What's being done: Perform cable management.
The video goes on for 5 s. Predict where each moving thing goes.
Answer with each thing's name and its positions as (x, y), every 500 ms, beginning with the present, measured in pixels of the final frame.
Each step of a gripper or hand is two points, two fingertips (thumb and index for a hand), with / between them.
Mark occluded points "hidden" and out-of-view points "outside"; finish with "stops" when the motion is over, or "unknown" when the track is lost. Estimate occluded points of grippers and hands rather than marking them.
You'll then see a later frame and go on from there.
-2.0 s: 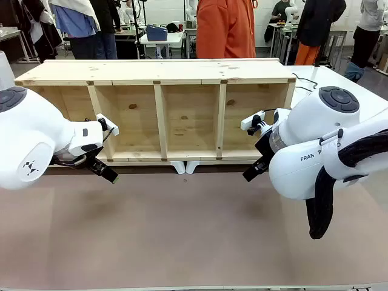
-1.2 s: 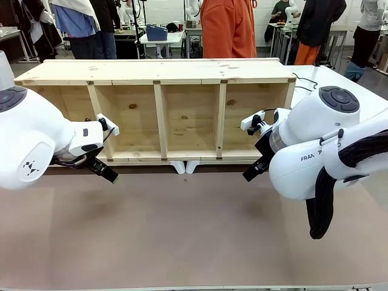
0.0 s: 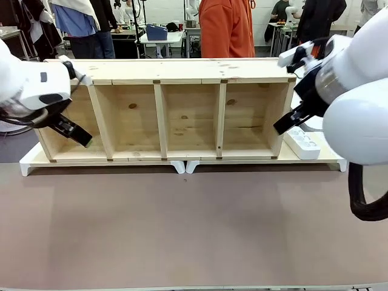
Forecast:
black power cable with plug: (308, 84) (308, 84) (311, 94) (311, 95) (304, 99) hidden hidden hidden hidden hidden hidden
human hand: outside outside outside (259, 53)/(261, 56) (160, 17)/(163, 21) (64, 15)/(59, 18) (62, 42)/(57, 48) outside outside outside outside
robot's left gripper: (94, 146)/(68, 130) (67, 127)/(34, 112) (36, 115)/outside stops
robot's right gripper: (303, 118)/(276, 133) (342, 96)/(305, 111) (364, 92)/(324, 108) stops

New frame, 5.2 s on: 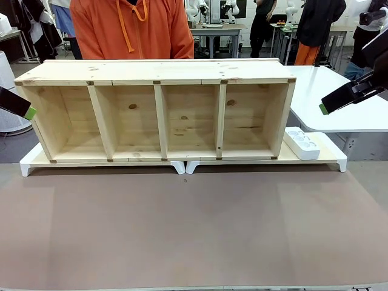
black power cable with plug: hidden hidden hidden hidden (125, 175) (126, 182) (125, 188) (124, 189) stops

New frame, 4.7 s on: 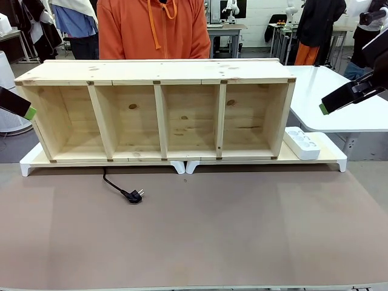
robot's right gripper: (364, 94)/(324, 109) (364, 94)/(324, 109) (364, 94)/(324, 109) (364, 94)/(324, 109) (364, 94)/(324, 109) (357, 94)/(318, 110) (305, 96)/(272, 117) (250, 108)/(220, 128) (207, 125)/(181, 146) (183, 132)/(159, 152) (174, 137)/(150, 157)

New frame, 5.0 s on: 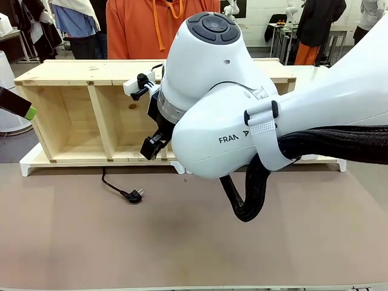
robot's right gripper: (174, 137)/(150, 157) (175, 135)/(151, 155) (171, 140)/(148, 161) (155, 152)/(133, 172) (144, 162)/(123, 181) (136, 171)/(117, 189) (132, 182)/(112, 199) (132, 188)/(113, 206) (131, 186)/(113, 204) (131, 186)/(115, 205) (128, 192)/(119, 202)

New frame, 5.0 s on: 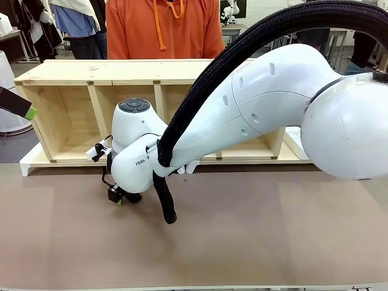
black power cable with plug: (122, 190) (121, 190) (121, 190) (121, 190) (121, 190) (121, 190) (126, 191) (136, 190) (144, 189) stops
robot's right gripper: (128, 192)/(119, 202) (123, 197)/(123, 198) (124, 195)/(122, 198) (124, 195)/(122, 198) (124, 195)/(122, 198) (124, 196)/(121, 199) (127, 198)/(124, 201) (137, 195)/(133, 198) (147, 193)/(144, 196) stops

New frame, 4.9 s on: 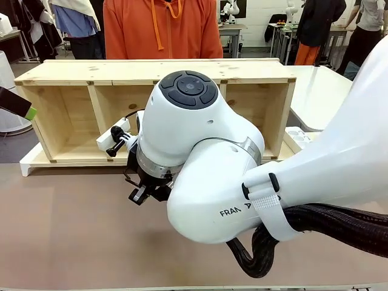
black power cable with plug: (145, 187) (145, 187) (147, 197) (164, 202) (179, 185) (192, 169) (207, 161) (222, 158) (234, 153) (244, 146) (268, 139)
robot's right gripper: (147, 191)/(143, 196) (148, 191)/(145, 196) (149, 203)/(146, 208) (167, 207)/(163, 212) (185, 190)/(181, 194) (201, 173)/(196, 176) (216, 162)/(210, 165) (245, 166)/(238, 169) (249, 165)/(242, 168) (250, 165)/(243, 168) (307, 141)/(299, 143)

